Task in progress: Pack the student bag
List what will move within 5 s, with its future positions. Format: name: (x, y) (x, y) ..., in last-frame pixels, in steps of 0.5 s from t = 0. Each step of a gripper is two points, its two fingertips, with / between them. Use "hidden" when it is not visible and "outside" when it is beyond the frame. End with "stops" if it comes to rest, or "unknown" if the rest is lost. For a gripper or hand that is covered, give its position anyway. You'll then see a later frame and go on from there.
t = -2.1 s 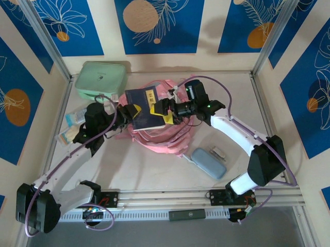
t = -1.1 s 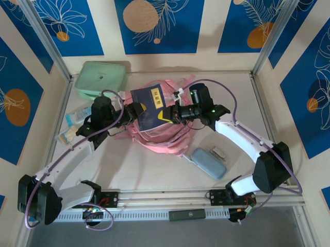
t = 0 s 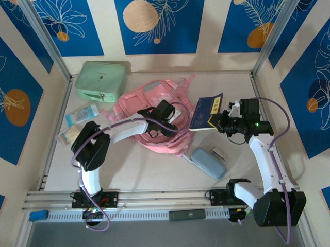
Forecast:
dark blue book with yellow label: (206, 113) (205, 112) (198, 116) (170, 121) (163, 117) (161, 115) (160, 113) (160, 113) hidden hidden hidden
robot's left gripper: (165, 122)/(173, 130) (169, 121)/(169, 122) (162, 95)/(163, 95) (160, 98)/(161, 99) (159, 100)/(160, 101) (158, 101)/(159, 101) (157, 100)/(158, 100) (161, 111)/(162, 111) (144, 120)/(154, 120) (124, 146)/(133, 141) (130, 143)/(134, 139)
robot's right gripper: (209, 122)/(210, 123) (208, 120)/(209, 121) (205, 129)/(206, 130) (175, 125)/(176, 126) (174, 124)/(180, 128) (172, 132)/(173, 133) (171, 125)/(173, 126) (182, 130)/(187, 130) (177, 138)/(183, 138) (166, 151)/(172, 151) (166, 151)/(173, 151)

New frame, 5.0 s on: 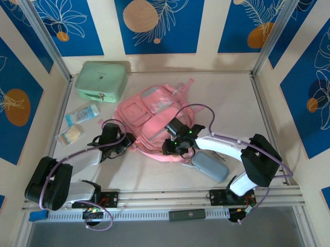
pink backpack: (155, 122) (152, 116) (148, 110) (150, 109) (150, 109) (149, 109) (149, 109) (149, 109) (149, 109) (148, 110) (142, 112)
robot's left gripper: (130, 143)/(134, 139) (135, 137)/(136, 137) (141, 134)/(141, 133) (143, 134)/(143, 133) (143, 133)/(143, 133) (143, 133)/(143, 132) (142, 132)/(143, 132) (142, 132)/(143, 132) (142, 132)/(143, 132) (141, 131)/(141, 130) (126, 132)/(126, 132)
robot's right gripper: (166, 151)/(173, 151) (170, 136)/(176, 136) (164, 134)/(174, 132) (151, 145)/(159, 145) (149, 139)/(154, 140) (162, 139)/(167, 139) (157, 138)/(164, 137) (148, 143)/(155, 142) (146, 141)/(150, 141) (155, 142)/(155, 142) (168, 146)/(168, 146)

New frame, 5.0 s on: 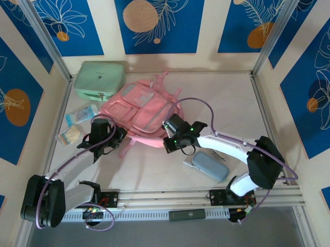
pink backpack: (142, 112) (147, 113) (150, 115) (149, 116) (149, 116) (149, 116) (153, 116) (153, 116) (151, 117) (147, 117) (145, 118)
robot's left gripper: (126, 132)/(126, 132) (126, 128)/(126, 128) (123, 129)/(127, 123) (134, 148)/(137, 140) (140, 142)/(140, 142) (129, 134)/(130, 134) (123, 136)/(128, 128) (133, 151)/(137, 141) (135, 146)/(136, 144) (123, 142)/(123, 141) (115, 138)/(115, 138)
robot's right gripper: (168, 146)/(168, 146) (164, 149)/(164, 149) (151, 151)/(151, 151) (149, 153)/(149, 153) (151, 154)/(151, 154) (170, 147)/(170, 147) (157, 151)/(157, 151) (152, 155)/(152, 155) (151, 154)/(151, 154) (167, 146)/(167, 146) (177, 135)/(177, 135)

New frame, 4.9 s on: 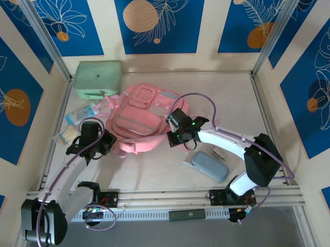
pink backpack: (145, 118) (144, 116) (143, 120) (142, 122) (142, 123) (142, 123) (142, 123) (140, 122) (138, 123) (139, 123) (141, 120)
robot's left gripper: (114, 139)/(115, 139) (115, 137)/(115, 137) (112, 135)/(112, 134) (108, 133)/(115, 127) (133, 135)/(141, 131) (133, 141)/(141, 136) (133, 144)/(141, 139) (132, 142)/(140, 136) (120, 134)/(129, 128) (132, 143)/(140, 138) (134, 147)/(141, 142)
robot's right gripper: (173, 139)/(173, 139) (183, 131)/(183, 131) (176, 135)/(177, 135) (172, 141)/(177, 140) (170, 120)/(179, 124) (169, 117)/(175, 121) (169, 119)/(171, 121) (170, 117)/(170, 117) (166, 123)/(166, 123) (165, 126)/(165, 126) (168, 125)/(168, 125)

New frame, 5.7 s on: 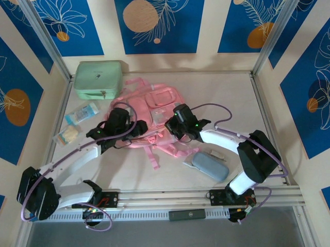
pink backpack: (144, 117) (144, 117) (144, 117) (144, 117) (145, 116) (149, 114) (151, 113) stops
robot's left gripper: (138, 129)/(146, 127) (155, 139)/(162, 137) (158, 136)/(163, 135) (157, 134)/(159, 133) (156, 133)/(156, 133) (144, 137)/(144, 137) (144, 142)/(145, 142) (145, 141)/(145, 141) (141, 138)/(141, 138) (144, 137)/(144, 137) (144, 137)/(145, 137)
robot's right gripper: (167, 126)/(167, 126) (167, 126)/(167, 126) (166, 126)/(167, 126) (166, 125)/(166, 126) (167, 124)/(167, 124) (175, 114)/(175, 114) (174, 115)/(174, 115) (174, 116)/(174, 116) (178, 105)/(178, 105) (166, 119)/(173, 125) (151, 126)/(155, 129)

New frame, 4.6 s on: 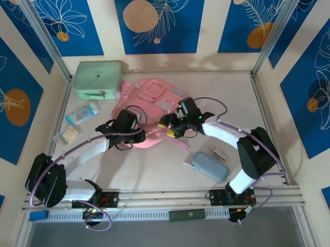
robot's left gripper: (144, 137)/(144, 137) (144, 137)/(145, 137) (141, 135)/(142, 135) (144, 135)/(144, 135) (145, 137)/(145, 137) (145, 137)/(145, 137) (141, 139)/(141, 139) (129, 132)/(129, 132) (124, 122)/(124, 122) (120, 125)/(128, 123) (138, 148)/(146, 146)
robot's right gripper: (161, 124)/(168, 131) (151, 126)/(153, 128) (164, 124)/(164, 124) (173, 113)/(177, 117) (154, 128)/(162, 134) (155, 128)/(157, 129) (165, 124)/(165, 124) (176, 116)/(176, 116) (168, 116)/(168, 116) (166, 122)/(176, 126) (203, 146)/(221, 155)

